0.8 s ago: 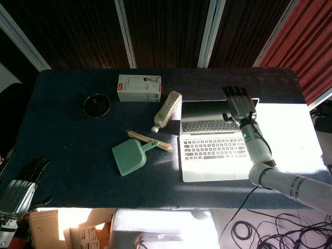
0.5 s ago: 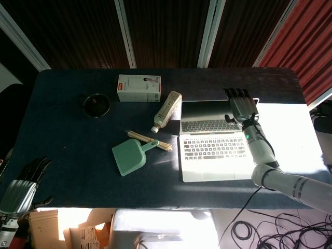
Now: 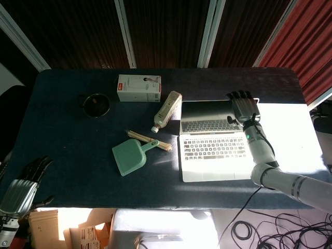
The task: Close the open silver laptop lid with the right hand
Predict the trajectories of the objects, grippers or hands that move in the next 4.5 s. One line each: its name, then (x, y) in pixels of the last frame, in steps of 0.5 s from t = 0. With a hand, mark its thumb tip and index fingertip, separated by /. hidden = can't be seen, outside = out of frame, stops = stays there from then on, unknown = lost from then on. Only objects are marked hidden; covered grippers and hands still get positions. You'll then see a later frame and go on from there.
silver laptop: (218, 141) (218, 141) (219, 147) (219, 156) (218, 158) stops
right robot hand: (229, 117)/(227, 94) (228, 120)/(227, 98) (232, 135)/(228, 111) (238, 152)/(229, 127) (241, 170)/(230, 145) (240, 184)/(228, 160) (240, 190)/(229, 167) (242, 191)/(230, 168) (248, 192)/(237, 168) (271, 193)/(264, 163)

